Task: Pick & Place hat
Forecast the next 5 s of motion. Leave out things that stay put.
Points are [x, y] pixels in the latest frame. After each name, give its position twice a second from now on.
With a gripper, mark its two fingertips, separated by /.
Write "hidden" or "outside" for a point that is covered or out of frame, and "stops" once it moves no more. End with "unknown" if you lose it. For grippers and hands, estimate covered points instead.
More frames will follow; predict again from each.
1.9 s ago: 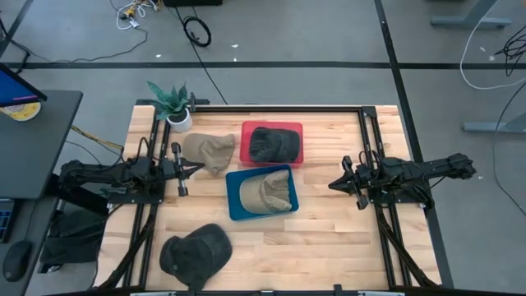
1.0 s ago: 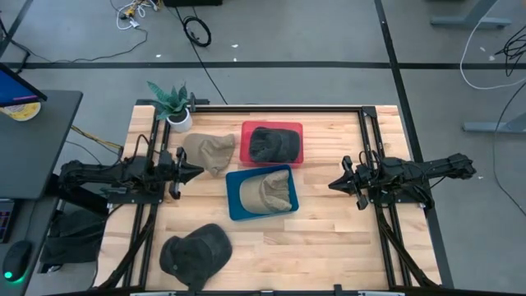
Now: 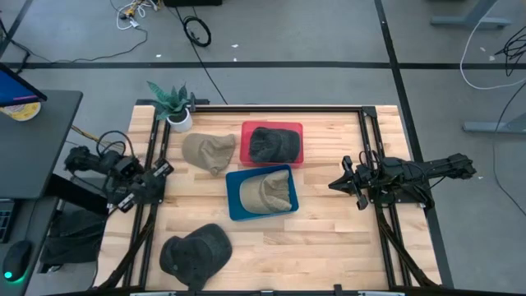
black baseball cap: [196, 256] [196, 256] [196, 256] [196, 256] [196, 256] [198, 253] [198, 253] [200, 250] [210, 235] [230, 202] [250, 163]
robot's left gripper: [151, 194]/[150, 195] [149, 228]/[148, 229] [203, 259]/[202, 260] [209, 271]/[206, 275] [206, 253]/[198, 264] [209, 249]/[201, 259] [206, 253]/[206, 253] [204, 255]/[204, 255] [214, 237]/[214, 237] [230, 199]/[230, 199] [246, 156]/[246, 156]

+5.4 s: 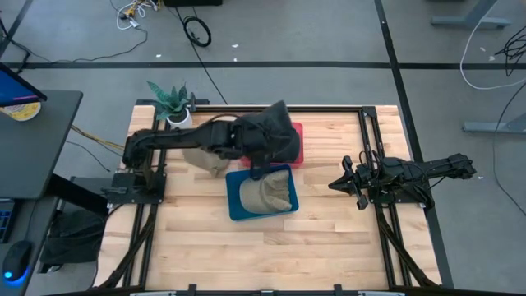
black baseball cap: [265, 132] [270, 136] [274, 141] stops
robot's left gripper: [264, 130]/[264, 130] [266, 128]/[266, 128] [276, 135]/[276, 135] [277, 147]/[277, 147] [279, 140]/[276, 142] [286, 135]/[281, 143] [252, 141]/[253, 152] [223, 147]/[227, 157] [202, 144]/[210, 149] [199, 151]/[207, 155] [197, 151]/[197, 151]

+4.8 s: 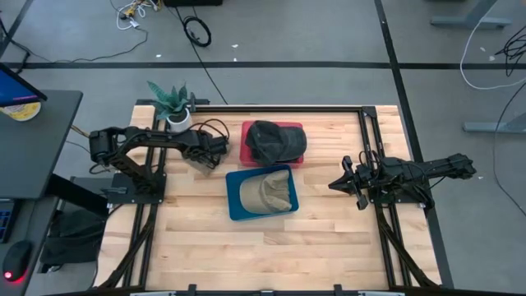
beige baseball cap: [206, 152] [207, 147] [242, 165] [260, 188] [265, 194] [265, 202] stops
robot's left gripper: [197, 153]/[199, 154] [201, 141]/[201, 141] [230, 153]/[230, 153] [252, 176]/[252, 176] [264, 188]/[264, 188] [266, 191]/[264, 193] [272, 184]/[268, 194] [264, 187]/[261, 198] [265, 187]/[262, 198] [254, 174]/[252, 186] [228, 161]/[229, 173]

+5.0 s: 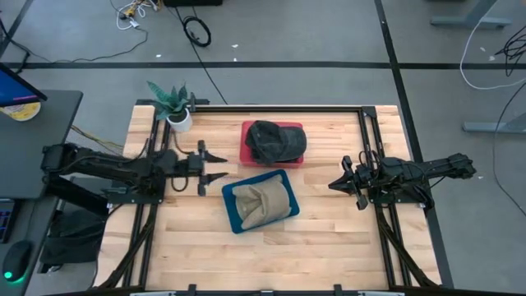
robot's left gripper: [228, 161]/[229, 173] [215, 155]/[217, 166] [207, 154]/[209, 165] [204, 162]/[205, 174] stops

